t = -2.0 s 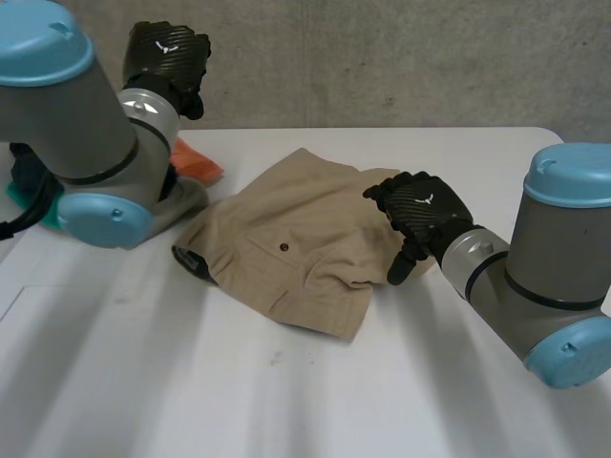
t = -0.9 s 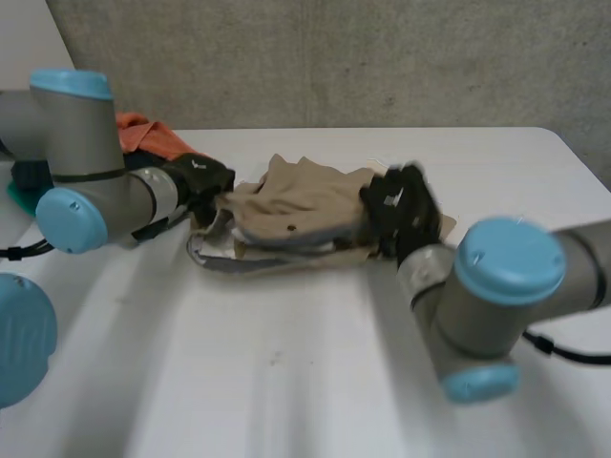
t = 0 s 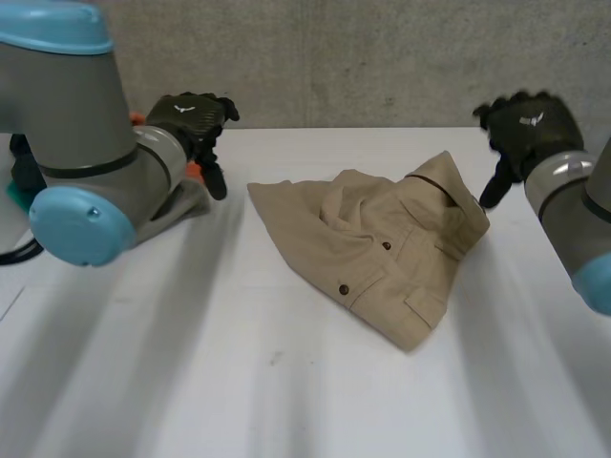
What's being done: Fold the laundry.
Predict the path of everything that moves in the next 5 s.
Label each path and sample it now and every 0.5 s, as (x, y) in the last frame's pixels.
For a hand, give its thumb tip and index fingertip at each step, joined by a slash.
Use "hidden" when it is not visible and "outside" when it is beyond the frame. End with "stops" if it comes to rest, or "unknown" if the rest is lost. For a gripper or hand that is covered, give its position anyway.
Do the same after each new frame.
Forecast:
khaki shorts: (382, 243) (378, 226) (380, 227) (355, 239) (339, 264) (317, 190) (295, 116) (279, 93) (295, 193) (302, 234) (310, 210)
left black-gloved robot hand: (220, 196)/(236, 117) (233, 212)/(260, 141) (253, 226)/(279, 180) (196, 191)/(207, 164) (213, 255)/(227, 202) outside outside outside (181, 260)/(202, 198) (171, 282)/(196, 225) (157, 202)/(171, 174)
right black-gloved robot hand: (486, 204)/(476, 113) (431, 197)/(428, 135) (389, 175)/(392, 134) (428, 174)/(427, 137) (398, 223)/(383, 157) (413, 145)/(401, 95) (428, 67)/(420, 33) outside (432, 270)/(393, 198) (405, 281)/(380, 228) (398, 205)/(386, 179)

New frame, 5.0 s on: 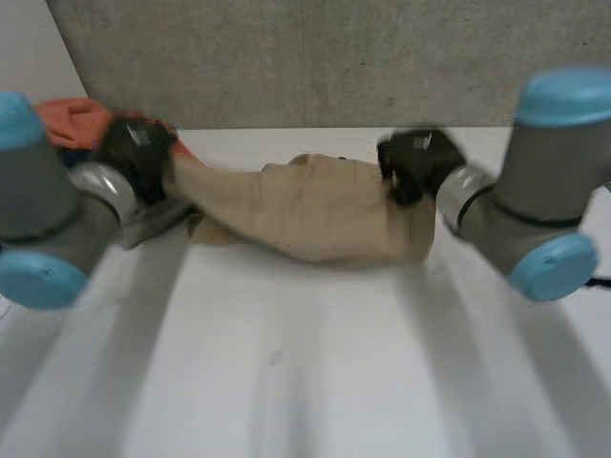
khaki shorts: (310, 208) (289, 220) (282, 238) (285, 265) (285, 265) (285, 262) (284, 256) (285, 253) (317, 317) (305, 186) (292, 69)
left black-gloved robot hand: (157, 196)/(170, 169) (154, 132)/(165, 109) (174, 118)/(180, 90) (140, 132)/(148, 38) (149, 387)/(188, 315) (156, 368)/(187, 311) (149, 325)/(172, 287) (142, 289)/(158, 269) (136, 421)/(167, 393) (152, 106)/(166, 86) (123, 73)/(133, 54)
right black-gloved robot hand: (399, 199)/(387, 175) (399, 150)/(389, 121) (392, 132)/(387, 99) (417, 161)/(393, 73) (424, 347)/(383, 291) (419, 316)/(386, 274) (411, 325)/(383, 289) (408, 337)/(383, 307) (494, 405)/(452, 375) (439, 143)/(419, 111) (441, 64)/(429, 35)

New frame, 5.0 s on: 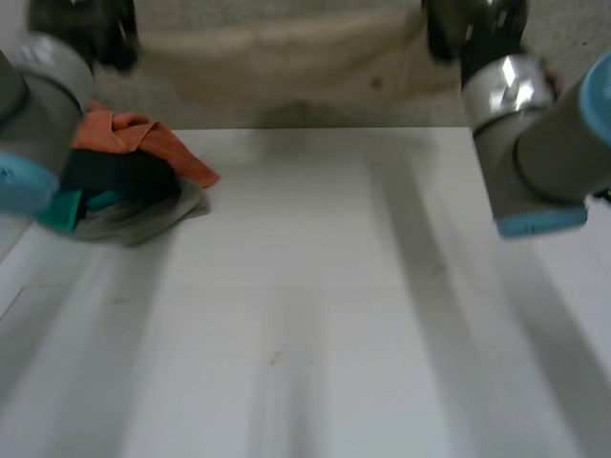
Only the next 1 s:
khaki shorts: (291, 63) (306, 213) (310, 271)
left black-gloved robot hand: (122, 65)/(132, 46) (137, 276)/(159, 252) (164, 280)/(190, 252)
right black-gloved robot hand: (440, 55)/(430, 27) (455, 268)/(426, 235) (459, 322)/(422, 273)

